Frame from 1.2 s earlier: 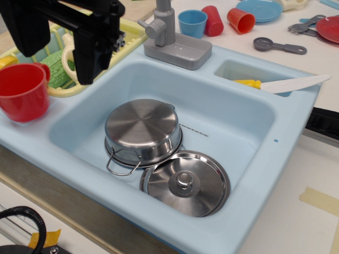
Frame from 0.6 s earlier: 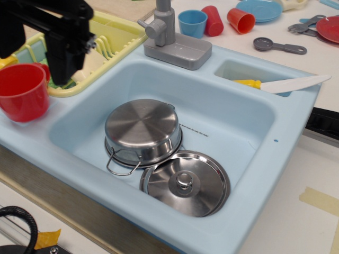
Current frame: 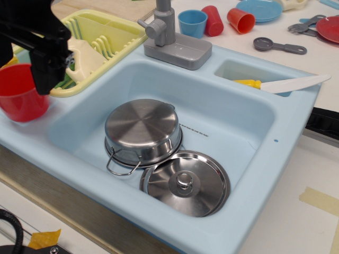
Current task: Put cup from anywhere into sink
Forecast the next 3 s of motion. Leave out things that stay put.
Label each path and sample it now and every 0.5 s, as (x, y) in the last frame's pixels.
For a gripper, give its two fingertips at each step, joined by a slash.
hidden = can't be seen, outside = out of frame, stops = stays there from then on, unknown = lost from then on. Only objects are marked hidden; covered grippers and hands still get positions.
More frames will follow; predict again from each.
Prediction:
red cup with handle: (23, 92) (21, 92) (14, 93) (6, 94) (38, 74) (107, 67) (138, 70)
black robot gripper: (0, 67)/(43, 93) (1, 78)/(35, 102) (8, 92)/(30, 107) (15, 106)/(26, 112) (53, 90)/(63, 95) (125, 83)/(135, 88) (157, 87)/(167, 92)

